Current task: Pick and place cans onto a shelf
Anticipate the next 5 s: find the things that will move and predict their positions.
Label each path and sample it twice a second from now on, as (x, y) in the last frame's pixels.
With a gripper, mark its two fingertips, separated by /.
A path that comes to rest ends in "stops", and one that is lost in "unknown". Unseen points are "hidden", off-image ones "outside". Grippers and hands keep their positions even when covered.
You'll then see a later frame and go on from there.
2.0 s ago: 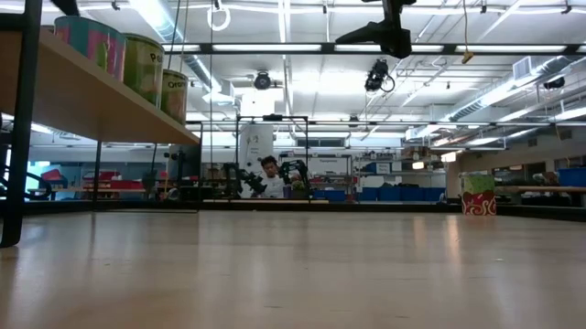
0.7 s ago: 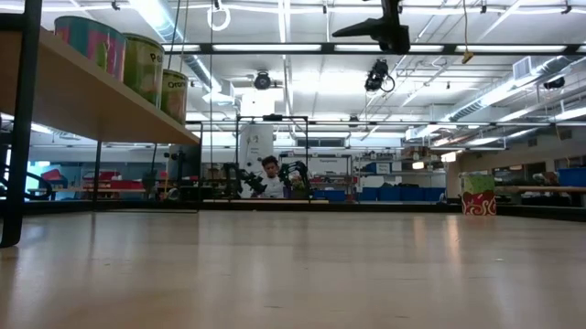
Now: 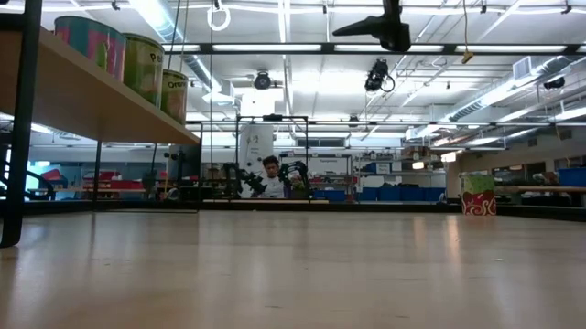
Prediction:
robot's left gripper: outside outside outside/(25, 18) outside outside outside outside outside outside outside outside
robot's right gripper: outside/(335, 33) outside/(335, 33) outside/(335, 33) outside/(334, 33) outside/(356, 29) (405, 64)/(431, 79) (453, 122)/(490, 122) (465, 165)/(504, 161) (455, 178)/(493, 178) (447, 171)/(479, 179) (451, 193)/(475, 203)

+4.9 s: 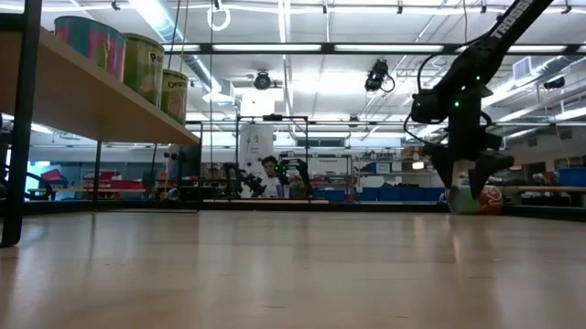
green and red can: (476, 199) (480, 199) (452, 188) (428, 159) (465, 149) (553, 182) (471, 186) (404, 186) (395, 186) (370, 186) (344, 186)
robot's right gripper: (449, 187)/(474, 197) (452, 201)/(480, 209) (446, 197)/(473, 203) (388, 145)/(416, 158) (465, 92)/(514, 121) (544, 126)/outside (429, 98)/(507, 145) (430, 60)/(440, 131) (410, 130)/(384, 143) (412, 88)/(388, 107) (387, 145)/(369, 148)

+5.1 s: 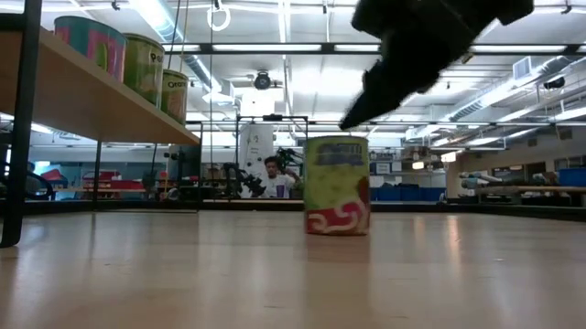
green and red can: (337, 186) (338, 186) (338, 186) (339, 186) (337, 186) (338, 187) (340, 148) (340, 69) hidden hidden hidden
robot's left gripper: outside outside (357, 39)/outside (382, 116)/(370, 99) (376, 140)/(360, 130) (358, 160)/(342, 157) (354, 172)/(353, 167) (312, 50)/(332, 4) outside outside outside
robot's right gripper: (351, 119)/(344, 130) (439, 58)/(431, 77) (442, 26)/(441, 54) (447, 41)/(449, 75) (439, 52)/(446, 84) (432, 48)/(439, 82) (436, 47)/(440, 81) (446, 62)/(442, 85) (391, 68)/(397, 83) (375, 85)/(387, 101) (368, 98)/(386, 116)

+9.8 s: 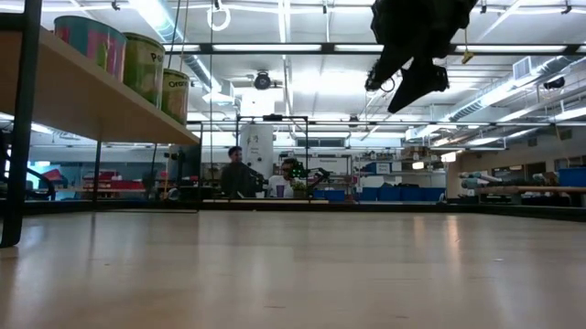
pink and white pineapple can: hidden hidden hidden hidden hidden hidden hidden hidden hidden (387, 160) (364, 177)
robot's left gripper: outside outside outside (207, 10)/(210, 5) outside outside outside outside outside outside outside
robot's right gripper: (375, 85)/(390, 111) (451, 21)/(447, 58) outside/(540, 38) outside/(538, 34) outside outside outside outside (584, 122)/(519, 144) (349, 162)/(384, 171) (339, 134)/(388, 153)

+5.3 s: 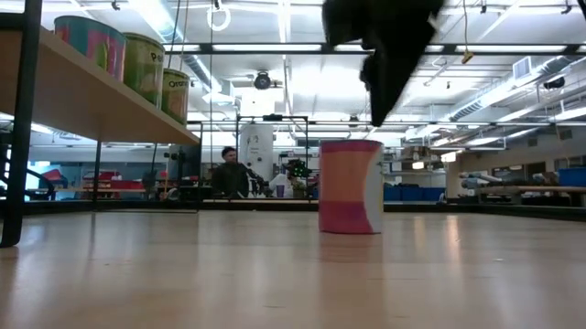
pink and white pineapple can: (351, 186) (340, 186) (326, 186) (304, 178) (299, 182) stops
robot's left gripper: outside outside outside outside outside outside (298, 103)/(312, 67) (303, 136)/(304, 105) (320, 119)/(333, 85) (314, 95)/(325, 60) (304, 125)/(317, 92)
robot's right gripper: (388, 109)/(380, 126) (379, 157)/(360, 165) (365, 98)/(349, 111) (334, 131)/(334, 153) (348, 47)/(355, 81) outside/(436, 13) (456, 25)/(458, 57) (451, 45)/(455, 79) (446, 36)/(451, 73) stops

